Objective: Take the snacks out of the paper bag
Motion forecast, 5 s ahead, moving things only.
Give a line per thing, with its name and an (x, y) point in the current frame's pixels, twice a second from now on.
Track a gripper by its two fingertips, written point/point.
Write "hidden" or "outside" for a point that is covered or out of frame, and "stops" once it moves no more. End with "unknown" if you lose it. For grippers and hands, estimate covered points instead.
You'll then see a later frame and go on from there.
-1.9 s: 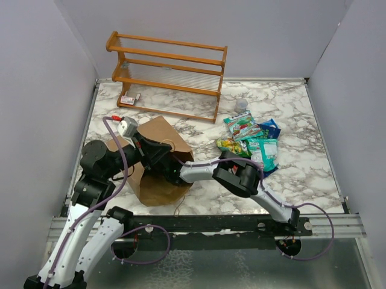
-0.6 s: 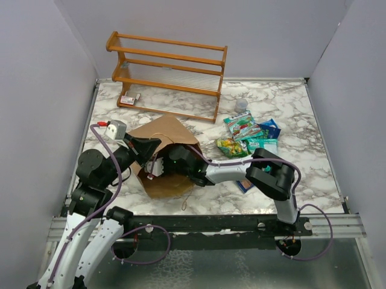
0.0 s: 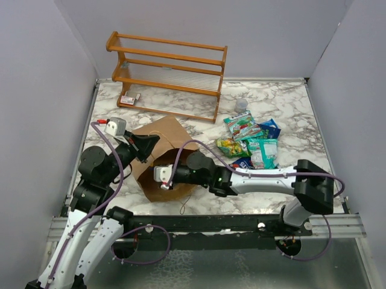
brown paper bag: (164, 158) (164, 158) (166, 158) (166, 159) (167, 160) (167, 159) (166, 159) (166, 159) (164, 158) (153, 153) (152, 153)
blue M&M's packet: hidden (172, 162) (198, 146) (236, 123) hidden hidden hidden (245, 139) stops
robot's left gripper: (159, 135)/(159, 135) (157, 134)/(157, 134) (156, 134)/(156, 134) (156, 136)/(156, 136) (162, 140)/(162, 140) (164, 141)/(164, 141) stops
robot's right gripper: (154, 170)/(154, 169) (166, 164)/(166, 162) (195, 144)/(196, 142) (229, 117)/(230, 116) (250, 122)/(251, 122) (240, 129)/(252, 128) (216, 141)/(228, 128) (188, 193)/(185, 174) (165, 177)/(164, 168) (153, 169)/(153, 158) (159, 169)/(156, 157)

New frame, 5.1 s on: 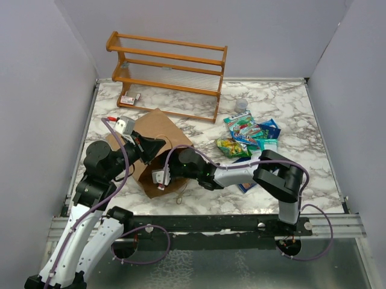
brown paper bag: (152, 153) (153, 152) (155, 151) (152, 158) (150, 159) (159, 158) (175, 158) (174, 160) (171, 160) (168, 160) (159, 167)
robot's left gripper: (166, 141)/(166, 141) (164, 137)/(164, 137) (168, 137)/(168, 137) (172, 141)/(172, 141) (177, 130)/(177, 130) (204, 121)/(204, 121) (212, 137)/(212, 137) (189, 158)/(189, 158) (187, 141)/(187, 141) (177, 141)/(177, 141) (176, 148)/(176, 148)
robot's right gripper: (159, 169)/(157, 156) (157, 180)/(160, 171) (143, 178)/(148, 174) (136, 173)/(144, 171) (150, 174)/(158, 170) (161, 165)/(169, 162) (159, 181)/(167, 177) (154, 183)/(163, 179) (153, 185)/(163, 180) (167, 189)/(171, 172) (147, 205)/(145, 192)

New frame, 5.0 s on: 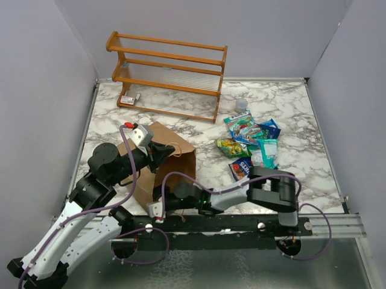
brown paper bag: (159, 167) (157, 164) (156, 164) (157, 164) (158, 164) (153, 162) (149, 161) (157, 159) (168, 157) (160, 154) (153, 153)
robot's left gripper: (176, 148)/(176, 148) (170, 154)/(170, 154) (171, 149)/(171, 149) (175, 148)/(175, 148) (184, 145)/(184, 145) (193, 145)/(193, 145) (195, 146)/(195, 146) (183, 143)/(183, 143) (172, 138)/(172, 138) (169, 133)/(169, 133) (163, 133)/(163, 133)
robot's right gripper: (148, 205)/(145, 192) (149, 194)/(151, 183) (156, 195)/(159, 191) (140, 188)/(146, 184) (135, 186)/(143, 179) (125, 182)/(136, 172) (120, 177)/(125, 173) (133, 174)/(134, 173) (151, 174)/(151, 173) (156, 177)/(156, 177) (181, 153)/(182, 152)

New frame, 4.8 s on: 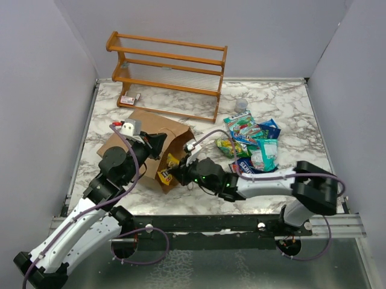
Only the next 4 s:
brown paper bag: (148, 149) (161, 160) (172, 173) (174, 177) (173, 160) (173, 152) stops
yellow M&M's packet: (168, 169) (213, 135) (233, 120) (228, 124) (236, 125) (248, 136) (261, 147) stops
robot's left gripper: (166, 133)/(166, 133) (166, 130)/(166, 130) (151, 143)/(151, 143) (158, 120)/(158, 120) (144, 102)/(144, 102) (143, 102)/(146, 102) (132, 91)/(147, 91) (120, 85)/(142, 86) (82, 90)/(107, 94)
robot's right gripper: (170, 170)/(170, 169) (212, 132)/(213, 132) (233, 122)/(234, 122) (229, 124)/(231, 124) (237, 126)/(239, 126) (251, 135)/(253, 135) (252, 145)/(269, 149) (279, 94)/(302, 98) (339, 97)/(368, 86)

